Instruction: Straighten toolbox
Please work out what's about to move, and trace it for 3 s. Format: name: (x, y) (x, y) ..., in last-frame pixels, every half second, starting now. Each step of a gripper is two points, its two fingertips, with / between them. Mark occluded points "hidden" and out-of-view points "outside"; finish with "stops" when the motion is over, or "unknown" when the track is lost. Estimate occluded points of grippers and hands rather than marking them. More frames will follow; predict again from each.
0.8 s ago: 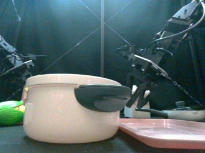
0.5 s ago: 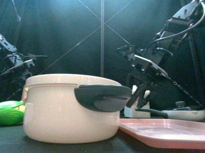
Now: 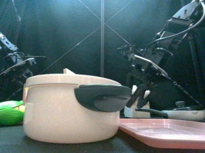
tan toolbox: (52, 96) (50, 96) (47, 98) (48, 99) (50, 100) stops
left gripper: (39, 91)/(33, 93) (38, 90)/(32, 92) (36, 92)/(30, 94) (38, 93)/(31, 95) (40, 96)/(32, 98) (41, 96)/(33, 98) (42, 95)/(33, 97)
right gripper: (128, 107)/(138, 108) (128, 108)/(139, 109) (128, 109)/(139, 109) (129, 109)/(140, 110) stops

